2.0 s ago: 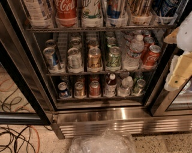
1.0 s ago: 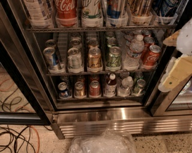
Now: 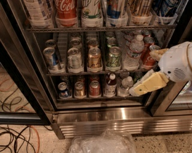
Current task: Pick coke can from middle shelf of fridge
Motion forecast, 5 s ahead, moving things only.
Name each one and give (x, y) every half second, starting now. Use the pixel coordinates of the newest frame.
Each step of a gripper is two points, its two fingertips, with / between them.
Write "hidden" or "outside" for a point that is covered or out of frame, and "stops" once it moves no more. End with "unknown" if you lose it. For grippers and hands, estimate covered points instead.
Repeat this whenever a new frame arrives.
robot gripper: (131, 93)/(150, 53) (118, 93)/(144, 60) (108, 90)/(140, 67) (107, 87)/(140, 71) (101, 86)/(136, 74) (93, 86)/(129, 79) (83, 88)/(119, 86) (76, 94)/(110, 99) (78, 94)/(109, 102) (80, 93)/(112, 101) (76, 97)/(112, 100)

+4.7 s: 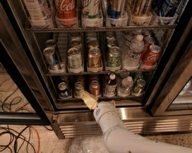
robot gripper: (81, 92)/(113, 101) (74, 99)/(111, 100) (79, 95)/(119, 97) (89, 86)/(131, 92) (94, 82)/(137, 88) (95, 80)/(139, 85) (96, 79)/(141, 82) (97, 80)/(140, 79) (97, 77)/(140, 79) (104, 71)/(147, 78) (106, 69)/(147, 78)

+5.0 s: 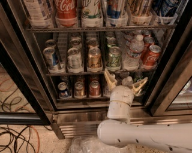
robot gripper: (106, 69)/(147, 78) (113, 67)/(156, 78) (119, 67)/(162, 79) (124, 68)/(167, 80) (127, 69)/(169, 80) (126, 66)/(169, 77) (129, 64)/(165, 74) (134, 63)/(161, 71) (138, 63)/(157, 69) (139, 64)/(156, 68) (141, 64)/(154, 67)

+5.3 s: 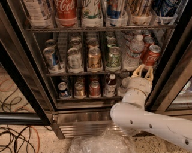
robot gripper: (143, 65)/(151, 66) (139, 63)/(155, 66) (139, 61)/(157, 65) (141, 58)/(159, 61) (142, 56)/(160, 59) (143, 53)/(161, 57) (143, 50)/(162, 54) (143, 50)/(162, 53) stops

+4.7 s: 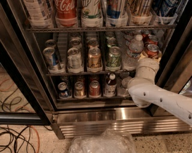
red coke can: (151, 55) (151, 55) (151, 54) (152, 52) (153, 50) (153, 50) (154, 53) (152, 57) (148, 61) (143, 64) (139, 68)
red coke can: (149, 46) (148, 46) (147, 47) (147, 48) (146, 48) (147, 49) (147, 50) (148, 51) (149, 52) (149, 53) (150, 54)
red coke can: (144, 40) (144, 40) (144, 40) (144, 40) (144, 40) (144, 41) (145, 42) (145, 43) (146, 44) (146, 45) (146, 45)
robot gripper: (143, 49)/(161, 52) (143, 49)/(161, 53) (144, 48)/(162, 51) (144, 45)/(162, 49) (145, 44)/(164, 47) (145, 44)/(165, 48) (145, 48)/(165, 51) (143, 52)/(163, 54) (139, 57)/(159, 57) (134, 62)/(155, 60) (129, 67)/(150, 62)

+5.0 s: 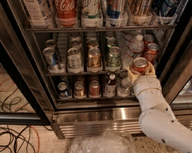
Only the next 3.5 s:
red coke can: (139, 68) (136, 70) (134, 72) (130, 75) (124, 81) (118, 87) (113, 95) (111, 100)
robot gripper: (129, 67)/(150, 62) (126, 69)/(147, 64) (123, 71)/(144, 65) (119, 75)/(140, 68) (113, 82)/(133, 73) (106, 90)/(125, 78) (101, 99)/(119, 83) (99, 105)/(115, 88)

